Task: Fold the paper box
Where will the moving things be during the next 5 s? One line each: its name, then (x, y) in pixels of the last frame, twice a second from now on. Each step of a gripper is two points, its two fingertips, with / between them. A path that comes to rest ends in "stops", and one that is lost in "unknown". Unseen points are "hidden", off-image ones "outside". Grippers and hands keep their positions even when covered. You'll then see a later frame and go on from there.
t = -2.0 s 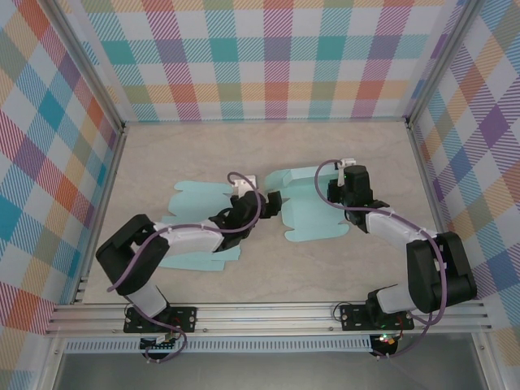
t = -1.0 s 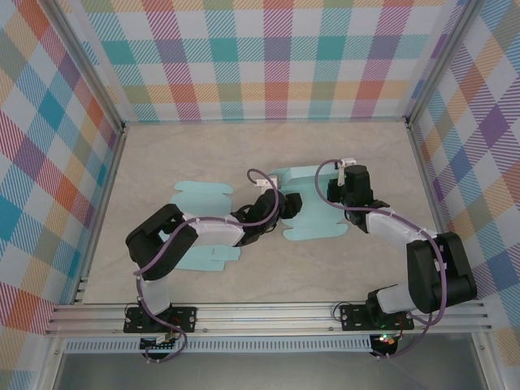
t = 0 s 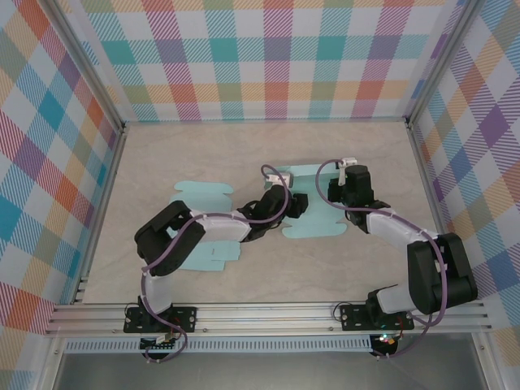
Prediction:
light blue paper box: (312, 200) (311, 201) (309, 202) (308, 203) (310, 205) (312, 206) (311, 207) (310, 206) (308, 204) (299, 202) (296, 202)
robot's left gripper: (291, 195)/(304, 196) (274, 196)/(289, 201) (214, 174)/(230, 173) (229, 180)/(245, 181) (256, 181)/(270, 187) (267, 188)/(280, 197) (272, 191)/(284, 203) (276, 181)/(289, 194) (278, 178)/(287, 184) (274, 173)/(280, 175) (271, 174)/(279, 178)
robot's right gripper: (334, 181)/(335, 181) (333, 182)/(334, 182) (332, 180)/(332, 180) (329, 183)/(330, 183) (329, 183)/(330, 183) (329, 185)/(330, 185) (329, 186)/(330, 186) (329, 186)/(330, 186) (328, 185)/(329, 185) (322, 186)/(323, 186) (322, 189)/(323, 189)

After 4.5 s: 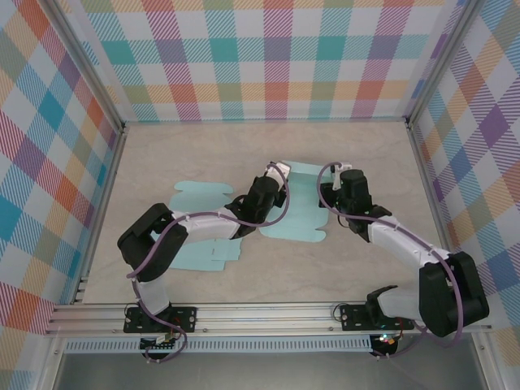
light blue paper box: (299, 202) (296, 202) (293, 202) (281, 199) (275, 199) (278, 206) (286, 221) (293, 227) (300, 224) (301, 214) (299, 214)
robot's left gripper: (274, 173)/(280, 175) (271, 174)/(279, 178) (269, 174)/(272, 175) (264, 166)/(266, 166) (253, 163)/(260, 164) (243, 171)/(266, 173) (228, 180)/(259, 179) (223, 191)/(254, 192) (211, 191)/(243, 190) stops
robot's right gripper: (322, 186)/(323, 186) (322, 189)/(323, 189) (319, 188)/(320, 188) (309, 193)/(310, 193) (302, 192)/(303, 193) (304, 192)/(305, 192) (308, 204)/(309, 204) (313, 220)/(314, 220) (316, 212)/(317, 212) (322, 209)/(322, 208) (321, 209)/(324, 207)

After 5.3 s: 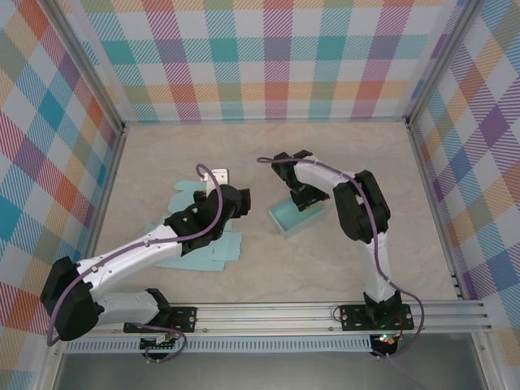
light blue paper box: (298, 214) (298, 214) (298, 214) (299, 214) (299, 211) (300, 205) (302, 201) stops
robot's left gripper: (210, 191)/(240, 190) (211, 191)/(240, 191) (236, 184)/(260, 187) (249, 193)/(265, 196) (251, 206)/(266, 208) (276, 225)/(291, 229) (261, 206)/(286, 212) (226, 176)/(255, 182) (252, 163)/(269, 177) (272, 166)/(281, 183) (278, 174)/(282, 182)
robot's right gripper: (310, 206)/(324, 200) (303, 178)/(334, 171) (346, 199)/(380, 207) (327, 241)/(345, 252) (317, 224)/(327, 231) (311, 190)/(321, 198) (340, 182)/(364, 195) (359, 199)/(386, 212) (361, 205)/(387, 219) (345, 204)/(368, 211) (332, 205)/(348, 208)

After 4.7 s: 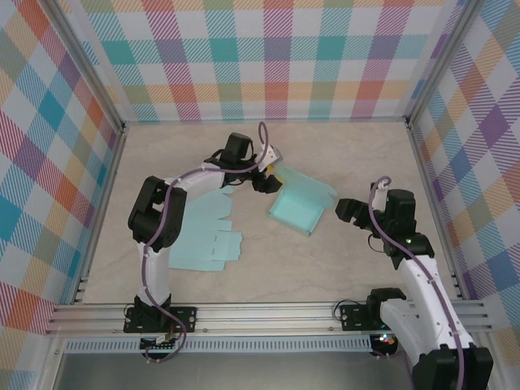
light blue paper box: (302, 200) (305, 197) (307, 194) (311, 190) (312, 191) (313, 192) (313, 190) (312, 188) (311, 189) (308, 188) (304, 186)
robot's left gripper: (276, 169)/(282, 183) (278, 175)/(282, 183) (281, 179)/(282, 182) (284, 183)/(284, 184) (284, 183)/(285, 184) (284, 184)/(284, 185) (284, 183)/(284, 185) (283, 182)/(284, 184) (282, 179)/(283, 180) stops
robot's right gripper: (339, 203)/(359, 209) (327, 206)/(344, 208) (328, 201)/(338, 201) (330, 196)/(340, 196) (338, 185)/(354, 183) (333, 177)/(346, 173) (333, 170)/(346, 166) (330, 169)/(340, 165) (333, 175)/(340, 173) (330, 176)/(333, 175) (323, 173)/(325, 173)

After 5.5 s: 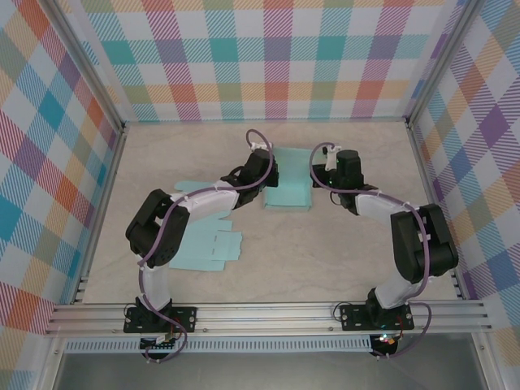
light blue paper box: (289, 179) (284, 178) (284, 173) (283, 168) (280, 167) (277, 166) (282, 163) (286, 161) (285, 164) (283, 168) (281, 171)
robot's left gripper: (269, 167)/(273, 167) (262, 165)/(273, 164) (253, 169)/(266, 169) (249, 162)/(261, 163) (250, 142)/(259, 146) (256, 146)/(261, 149) (261, 150)/(261, 150) (264, 152)/(264, 152) (262, 153)/(263, 153) (260, 161)/(260, 161) (259, 164)/(259, 164)
robot's right gripper: (312, 168)/(313, 168) (307, 168)/(307, 168) (307, 169)/(308, 168) (307, 169)/(307, 169) (302, 169)/(302, 169) (300, 168)/(300, 168) (301, 164)/(302, 164) (308, 149)/(308, 149) (305, 149)/(305, 149) (301, 156)/(302, 156) (299, 161)/(300, 161)

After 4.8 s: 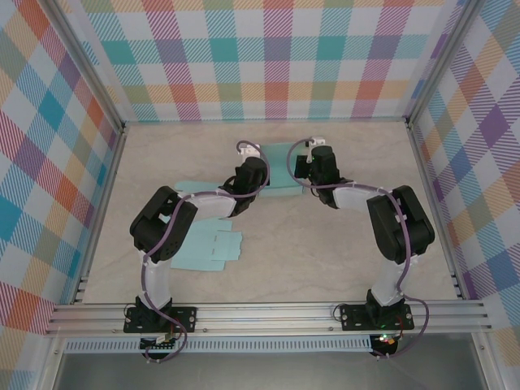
light blue paper box: (281, 169) (280, 174) (279, 179) (280, 184) (280, 186) (281, 186) (281, 187) (283, 193) (285, 198) stops
robot's left gripper: (259, 163)/(259, 163) (259, 169)/(259, 168) (259, 172)/(259, 172) (259, 178)/(260, 178) (260, 179)/(261, 178) (261, 180)/(262, 180) (260, 188)/(262, 188) (244, 206)/(262, 205) (234, 211)/(261, 212) (215, 202)/(245, 200) (232, 172)/(261, 169)
robot's right gripper: (299, 158)/(300, 158) (299, 163)/(300, 163) (299, 168)/(300, 168) (299, 174)/(300, 174) (299, 174)/(300, 174) (299, 175)/(300, 175) (299, 182)/(300, 182) (296, 191)/(300, 191) (297, 201)/(314, 199) (304, 201)/(332, 199) (299, 180)/(327, 181)

